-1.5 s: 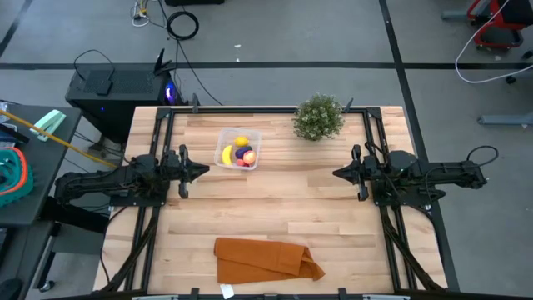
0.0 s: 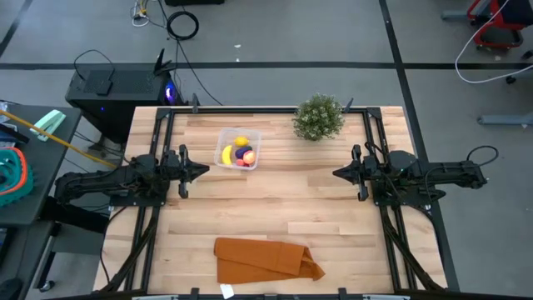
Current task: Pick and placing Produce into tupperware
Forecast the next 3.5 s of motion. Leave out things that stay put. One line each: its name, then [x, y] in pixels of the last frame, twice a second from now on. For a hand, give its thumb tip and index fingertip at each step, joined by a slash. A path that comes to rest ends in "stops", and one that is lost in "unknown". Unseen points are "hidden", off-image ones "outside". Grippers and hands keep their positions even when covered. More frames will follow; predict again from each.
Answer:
human hand: outside outside [6, 270]/[22, 273] outside outside [1, 291]/[13, 288] stops

